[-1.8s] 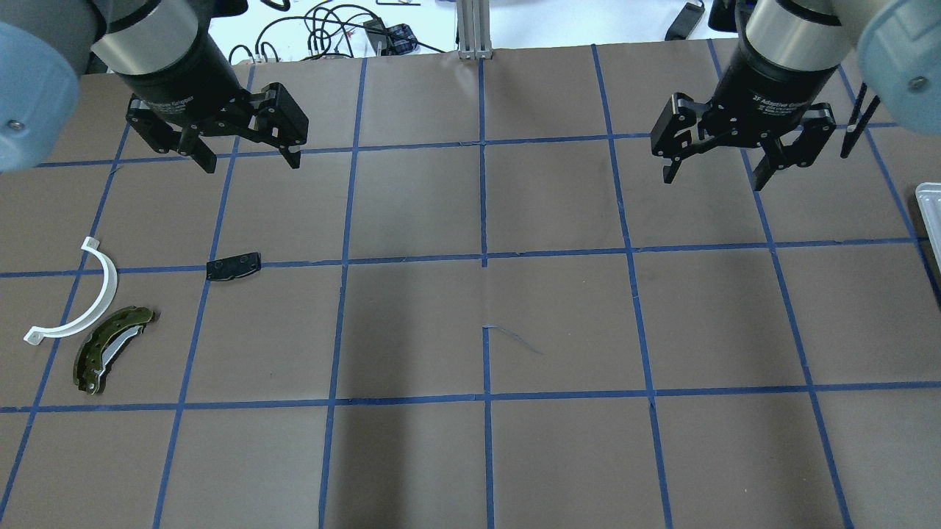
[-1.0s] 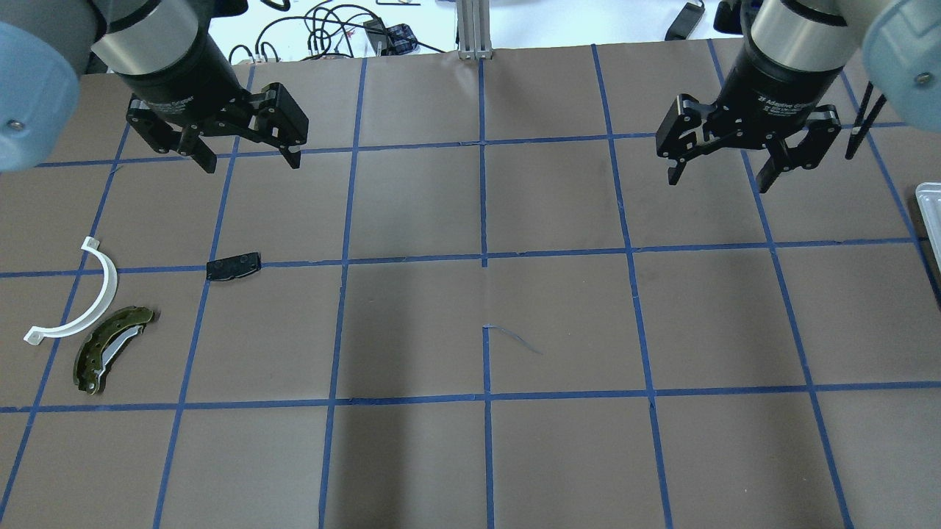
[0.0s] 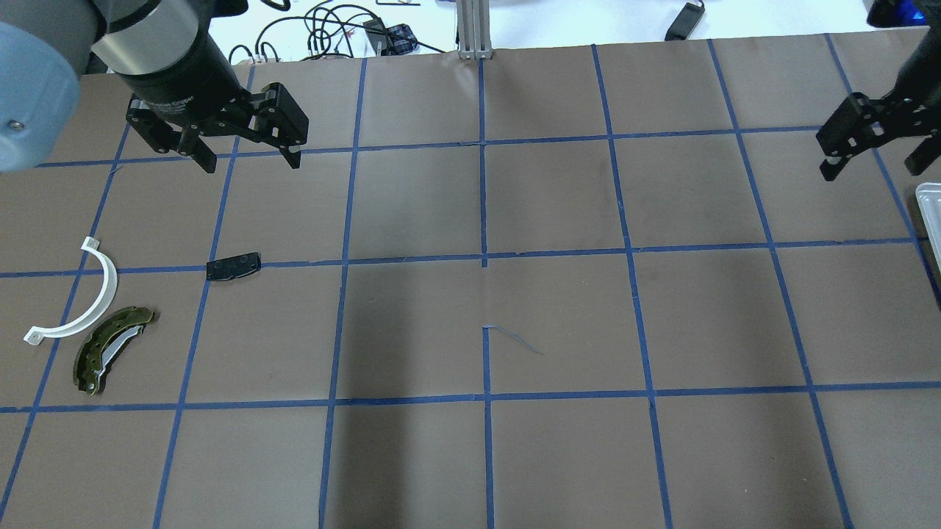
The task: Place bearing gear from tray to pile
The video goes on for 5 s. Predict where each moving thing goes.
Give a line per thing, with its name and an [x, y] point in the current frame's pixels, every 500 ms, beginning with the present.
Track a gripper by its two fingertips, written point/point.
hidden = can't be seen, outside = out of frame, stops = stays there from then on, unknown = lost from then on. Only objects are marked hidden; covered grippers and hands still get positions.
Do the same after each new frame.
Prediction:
small black bearing gear: hidden hidden hidden hidden hidden hidden hidden hidden hidden [915, 206] [825, 196]
robot's right gripper: [827, 174]/[908, 170] [924, 178]/outside outside outside outside outside outside outside outside outside [831, 191]/[840, 190]

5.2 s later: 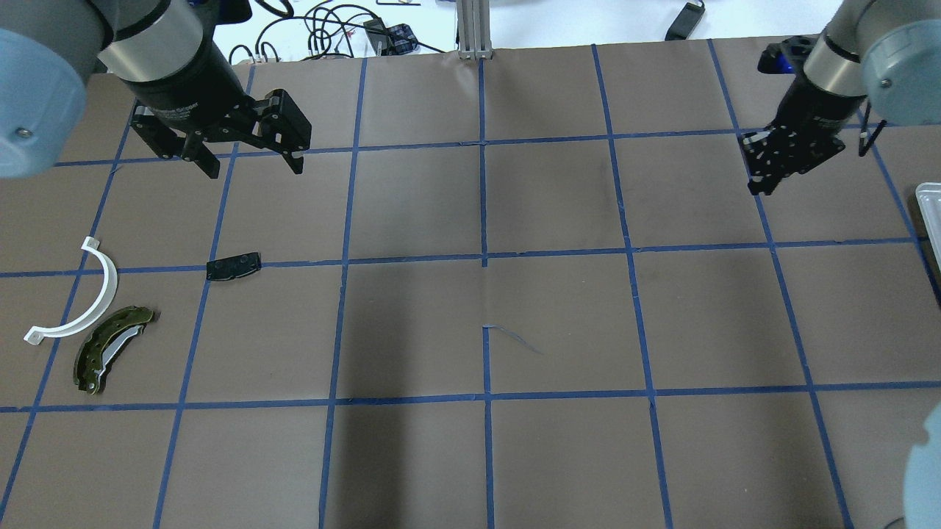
small black bearing gear: [759, 190] [628, 220] [527, 249] [468, 278] [440, 296] [448, 301] stops
robot's left gripper: [221, 172]/[298, 167] [221, 173]/[298, 168] [222, 174]/[298, 168] [222, 173]/[298, 168] [223, 175]/[299, 170] [226, 177]/[302, 172] [238, 179]/[311, 173] [290, 227]/[351, 218] [375, 255]/[429, 242] [420, 287]/[472, 278] [424, 303]/[475, 296]
robot's right gripper: [760, 191]/[769, 191] [622, 221]/[631, 221] [519, 246]/[527, 248] [465, 281]/[473, 283] [436, 297]/[443, 299] [429, 290]/[457, 297] [482, 258]/[528, 265] [621, 210]/[679, 211] [775, 197]/[831, 192] [909, 214]/outside outside

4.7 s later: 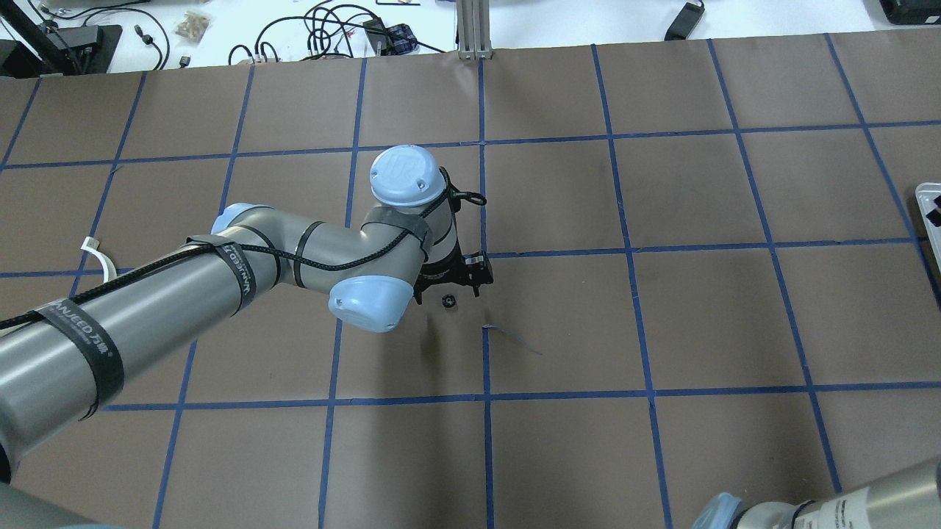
small black bearing gear: [448, 301] [448, 301] [430, 293] [376, 269] [311, 249] [214, 264] [194, 294] [196, 310] [201, 319] stops
small black bearing gear: hidden hidden hidden hidden hidden hidden hidden hidden hidden [811, 220] [697, 233]
robot's left gripper: [424, 297]/[475, 290] [425, 303]/[474, 296] [441, 304]/[458, 302] [423, 281]/[436, 278] [303, 248]/[317, 248] [204, 266]/[217, 266] [195, 301]/[207, 301] [190, 315]/[204, 315] [173, 308]/[222, 305] [184, 263]/[242, 258] [186, 213]/[255, 205]
robot's right gripper: [940, 220]/outside outside outside outside outside outside outside outside [919, 202]/[933, 199] [799, 221]/[815, 221] [688, 227]/[704, 228]

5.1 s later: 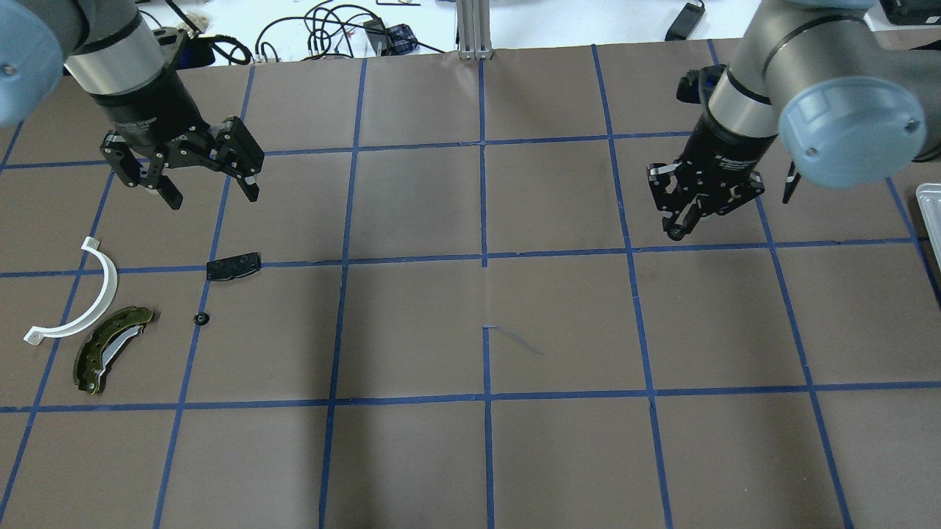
small black bearing gear: [675, 234] [579, 257] [486, 281] [447, 305] [431, 315] stops
robot's left gripper: [183, 205]/[253, 197] [216, 180]/[290, 176] [252, 179]/[325, 177] [226, 180]/[301, 181] [222, 175]/[297, 173] [226, 180]/[300, 179] [247, 197]/[316, 195] [314, 254]/[371, 249] [376, 293]/[429, 284] [401, 314]/[453, 307] [406, 319]/[447, 315]
robot's right gripper: [665, 227]/[682, 229] [552, 239]/[567, 242] [482, 275]/[496, 278] [443, 298]/[456, 302] [428, 309]/[440, 313] [419, 290]/[459, 301] [474, 256]/[533, 262] [555, 210]/[619, 215] [625, 200]/[695, 206] [663, 197]/[738, 202] [683, 211]/[763, 214]

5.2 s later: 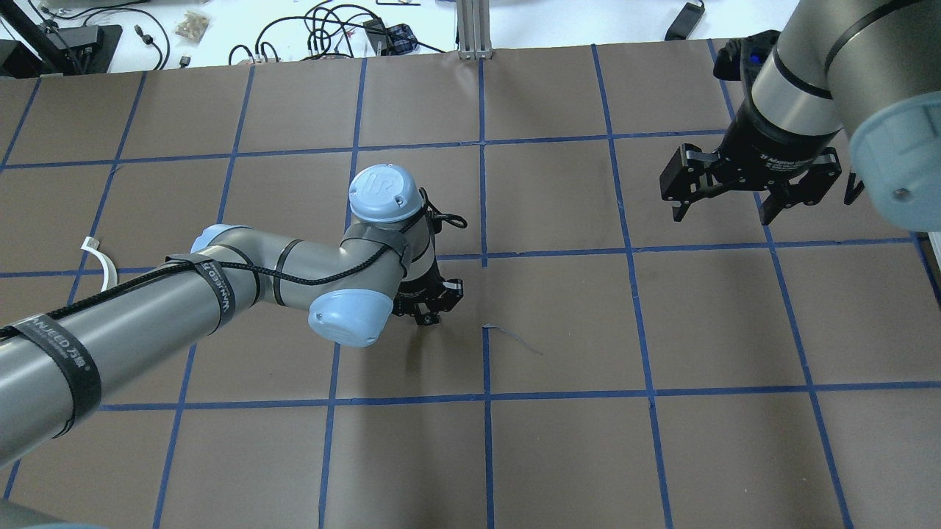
small black bearing gear: [428, 319] [409, 299] [313, 289] [226, 292] [194, 299] [184, 306] [182, 313] stops
robot's left gripper: [419, 320]/[439, 318] [411, 303]/[424, 301] [310, 281]/[323, 280] [216, 293]/[230, 293] [187, 301]/[200, 301] [181, 309]/[194, 309] [175, 312]/[193, 312] [154, 297]/[204, 299] [159, 264]/[214, 266] [135, 226]/[200, 229] [111, 205]/[182, 209]
robot's right gripper: [679, 215]/[759, 219] [647, 220]/[726, 225] [638, 225]/[716, 231] stops

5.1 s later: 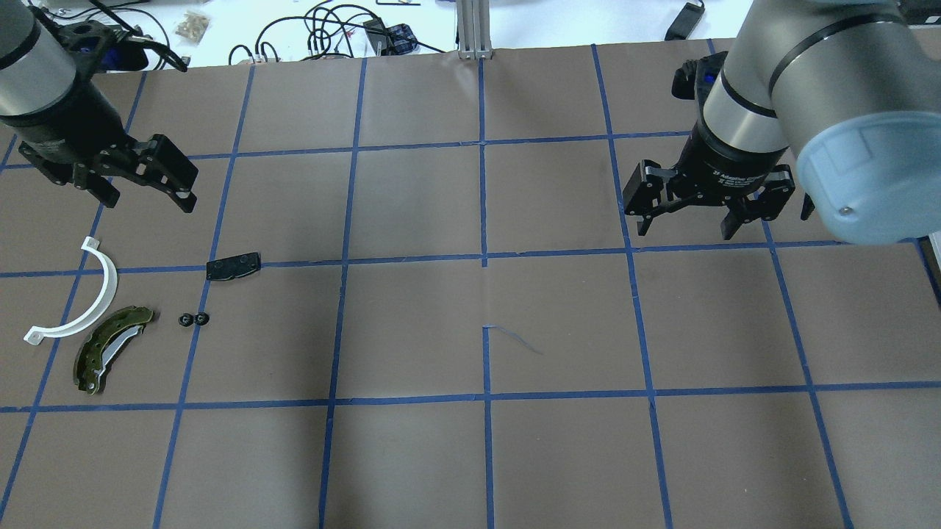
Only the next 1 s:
robot's left gripper: [121, 203]/[192, 207] [208, 199]/[282, 200] [232, 202]/[306, 201]

